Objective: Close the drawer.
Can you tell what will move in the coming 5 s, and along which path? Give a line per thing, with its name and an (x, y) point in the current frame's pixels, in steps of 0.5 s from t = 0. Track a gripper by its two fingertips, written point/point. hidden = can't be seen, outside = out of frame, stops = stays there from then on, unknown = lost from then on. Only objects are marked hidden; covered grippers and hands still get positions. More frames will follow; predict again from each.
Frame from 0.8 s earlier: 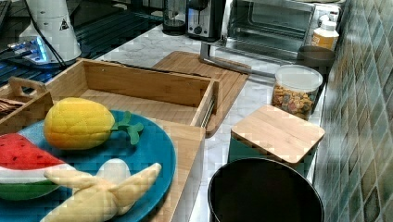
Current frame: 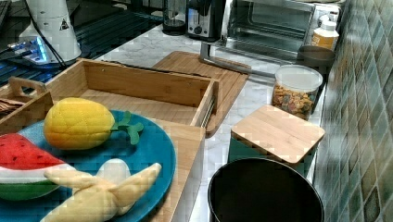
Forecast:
wooden drawer with black handle: (133, 101) (133, 101) (133, 101) (132, 102) (131, 103) (129, 105) (121, 115) hidden hidden hidden hidden
black robot gripper: (203, 26)/(206, 24) (202, 36)/(205, 34) (202, 46)/(205, 44) (194, 56)/(197, 54) (180, 65)/(183, 63) (167, 74)/(170, 72) (158, 85)/(161, 83) (142, 106)/(145, 104) (130, 119)/(133, 117) stops

